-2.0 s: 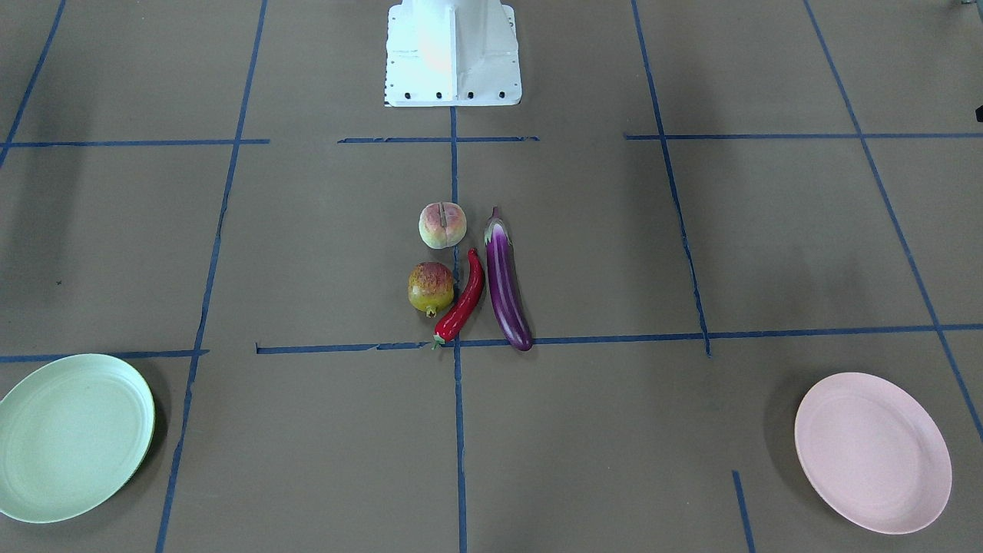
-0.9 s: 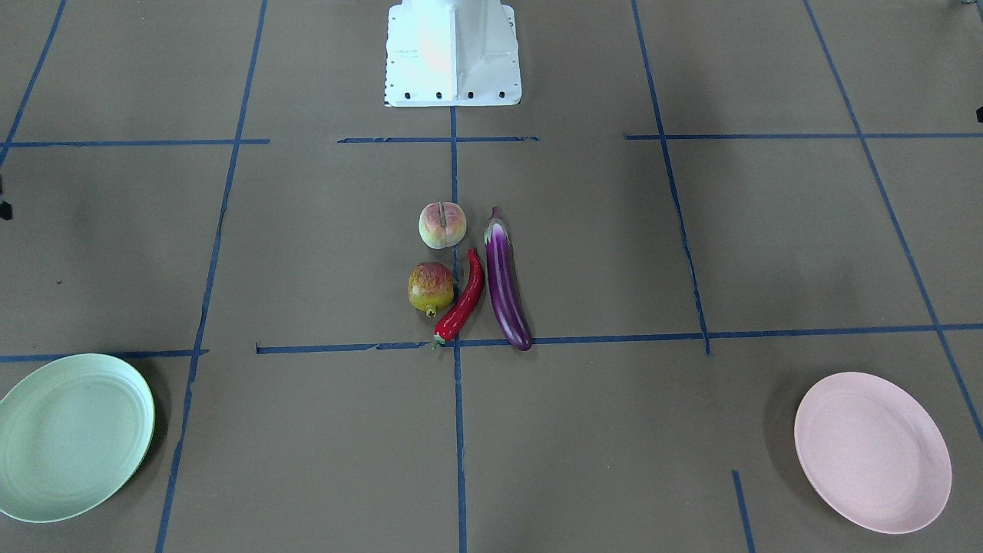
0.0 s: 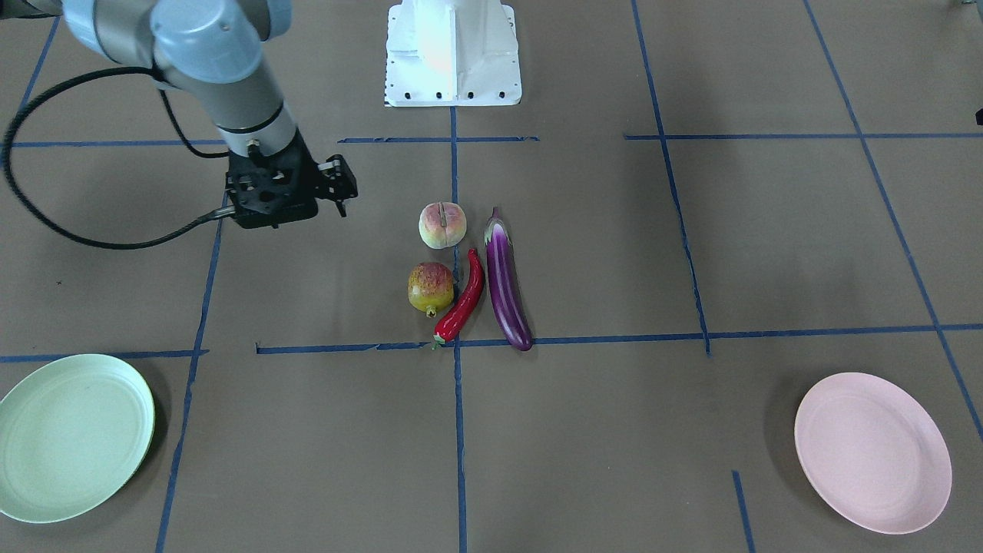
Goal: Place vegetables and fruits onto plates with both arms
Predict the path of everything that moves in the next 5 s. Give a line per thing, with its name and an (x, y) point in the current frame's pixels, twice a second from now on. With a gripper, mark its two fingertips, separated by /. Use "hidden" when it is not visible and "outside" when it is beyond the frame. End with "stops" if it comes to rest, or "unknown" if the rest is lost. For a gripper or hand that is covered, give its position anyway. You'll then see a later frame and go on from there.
peach: (442, 224) (442, 224) (442, 224) (442, 224) hidden hidden hidden hidden (106, 380) (53, 411) (50, 414)
robot's left gripper: outside/(981, 120) outside/(979, 121) outside/(979, 121) outside/(979, 121) outside/(979, 121) outside/(978, 122) outside/(978, 122) outside/(977, 123) outside/(974, 124) outside/(973, 125) outside
robot's right gripper: (404, 211)/(346, 220) (460, 211)/(405, 219) (475, 217)/(422, 223) (471, 233)/(420, 239) (470, 243)/(432, 248) (458, 221)/(417, 224) (392, 258)/(344, 263) (230, 347)/(174, 362) (121, 419)/(67, 441) (97, 418)/(43, 439) (48, 415)/outside

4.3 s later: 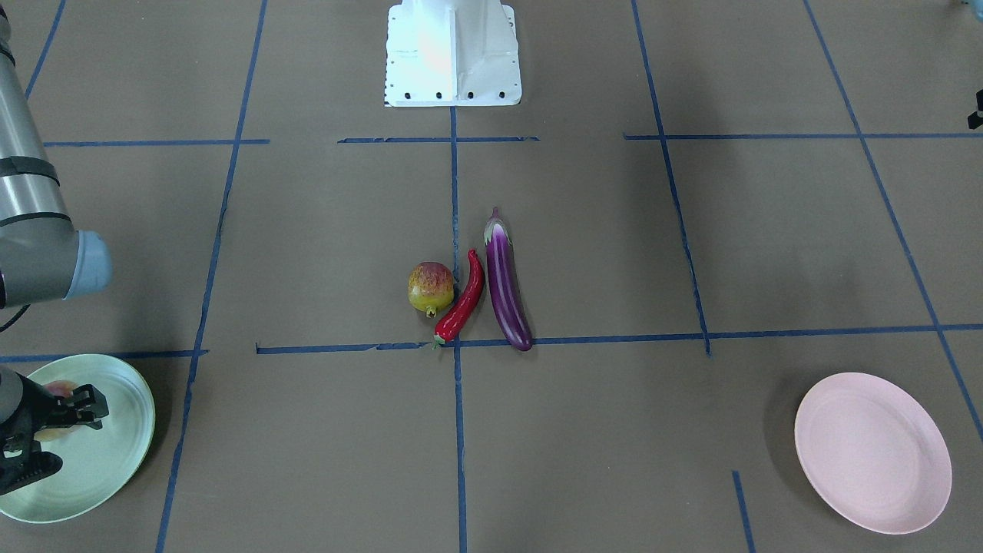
purple eggplant: (505, 283) (505, 283) (505, 283) (505, 283) (505, 283) (505, 283) (506, 283) (508, 283) (508, 284) (682, 350) (851, 413)
robot's left gripper: outside/(973, 124) outside/(978, 134) outside/(977, 170) (935, 218)/(867, 204) (737, 217)/(678, 209) (588, 230)/(534, 232) (531, 243)/(482, 249) (513, 244)/(489, 246) (510, 246)/(491, 248) (611, 297)/(596, 305) (809, 364)/(795, 374)
robot's right gripper: (103, 421)/(50, 442) (76, 416)/(4, 442) outside outside outside outside stops

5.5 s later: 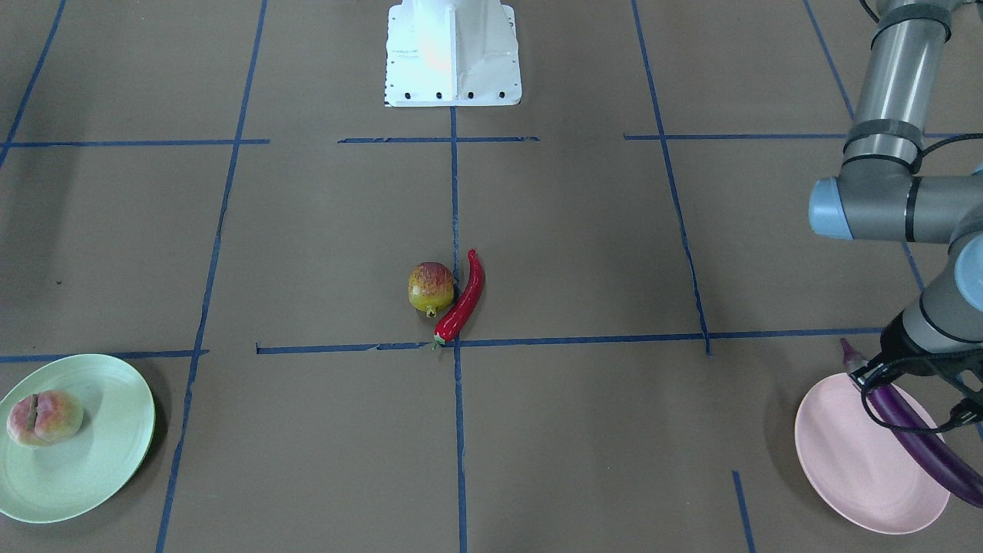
purple eggplant: (917, 435) (904, 439) (894, 442) stops
pomegranate: (432, 287) (432, 287) (432, 287) (432, 287) (432, 287) (432, 287) (432, 287) (432, 287) (425, 292) (390, 316) (323, 349)
robot's left gripper: (885, 383)/(868, 391) (901, 378)/(858, 390) (947, 357)/(889, 360) (936, 300)/(877, 300) (931, 280)/(871, 280) (921, 280)/(862, 279) (912, 280)/(854, 279) stops
robot's right gripper: outside outside outside (29, 224)/outside (244, 234)/(180, 249) (395, 245)/(335, 253) (449, 256)/(391, 263) (462, 273)/(407, 279) (459, 282)/(407, 290) (441, 293)/(396, 303) (316, 352)/(262, 372)

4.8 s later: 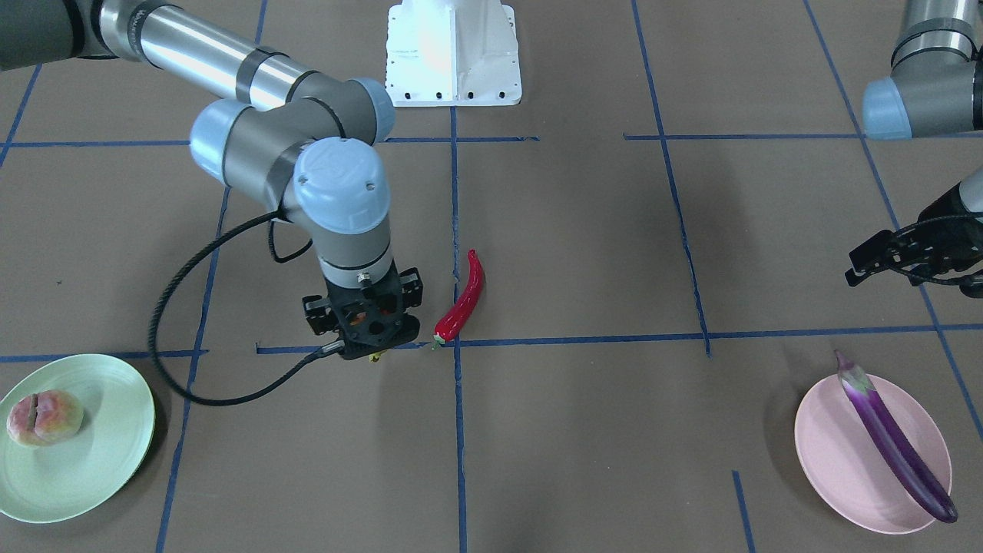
pomegranate: (372, 329) (267, 371) (161, 414) (98, 439) stops
red chili pepper: (464, 301) (464, 301) (464, 301) (464, 301) (464, 301) (464, 301) (464, 301) (464, 301) (473, 307) (520, 335) (566, 362)
robot's left gripper: (909, 281)/(851, 281) (909, 281)/(850, 281) (907, 281)/(849, 280) (902, 280)/(843, 279) (809, 283)/(750, 275) (658, 273)/(603, 261) (549, 287)/(494, 280) (497, 306)/(443, 299) (479, 309)/(435, 303) (476, 322)/(461, 321) (582, 371)/(566, 374)
robot's right gripper: (399, 316)/(350, 331) (198, 380)/(141, 409) (125, 409)/(73, 441) (133, 412)/(66, 446) (31, 414)/outside outside outside outside stops

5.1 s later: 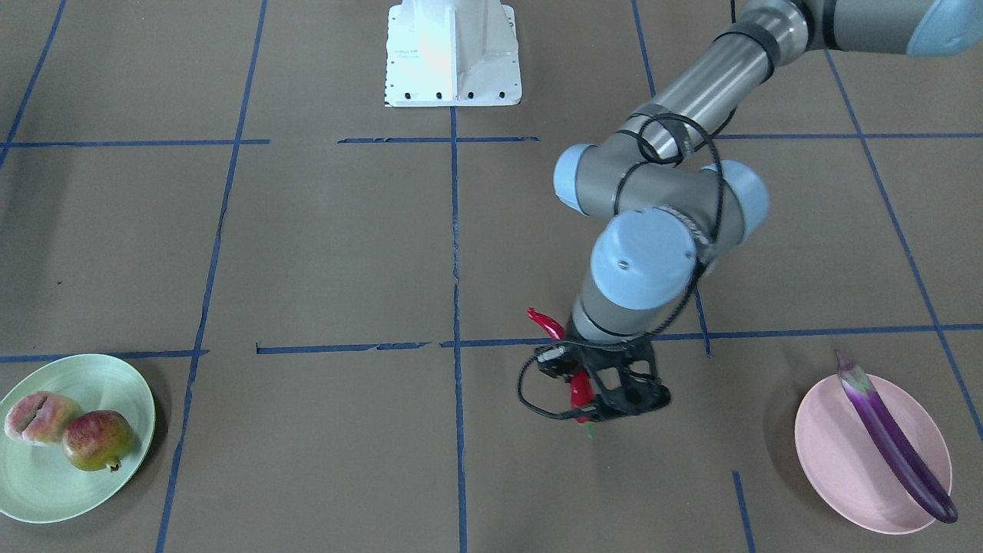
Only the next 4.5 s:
red chili pepper: (571, 366) (732, 411) (849, 445) (849, 450) stops
robot's left gripper: (604, 379)/(587, 382) (827, 440)/(810, 445) (890, 451)/(870, 457) (926, 429)/(868, 433) outside/(963, 348) outside outside outside stops

